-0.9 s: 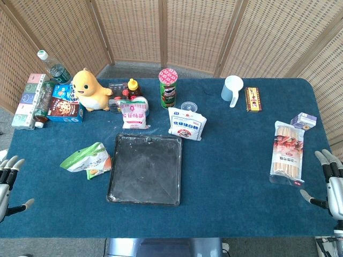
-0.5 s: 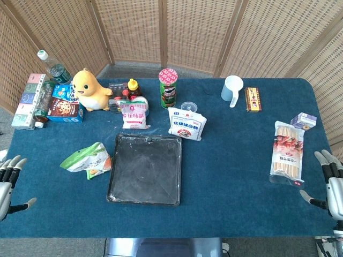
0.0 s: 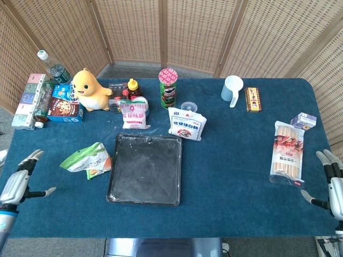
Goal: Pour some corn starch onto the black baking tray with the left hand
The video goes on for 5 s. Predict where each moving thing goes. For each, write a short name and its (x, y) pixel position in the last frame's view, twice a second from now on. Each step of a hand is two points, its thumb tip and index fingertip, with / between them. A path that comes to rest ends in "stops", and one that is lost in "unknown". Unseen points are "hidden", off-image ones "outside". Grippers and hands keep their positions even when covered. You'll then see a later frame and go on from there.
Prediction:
green and white corn starch bag: (90, 160) (90, 160) (93, 163) (95, 157) (98, 156) (107, 158) (122, 160) (124, 163) (123, 161) (103, 151) (100, 149)
left robot hand: (56, 188)/(44, 152) (90, 181)/(82, 147) (100, 177)/(94, 148) (92, 169)/(91, 152) (87, 168)/(88, 151) (89, 164)/(95, 148) (106, 154)/(103, 140) (100, 147)/(114, 143) (107, 155)/(103, 141) (90, 160)/(93, 143) (92, 163)/(90, 147)

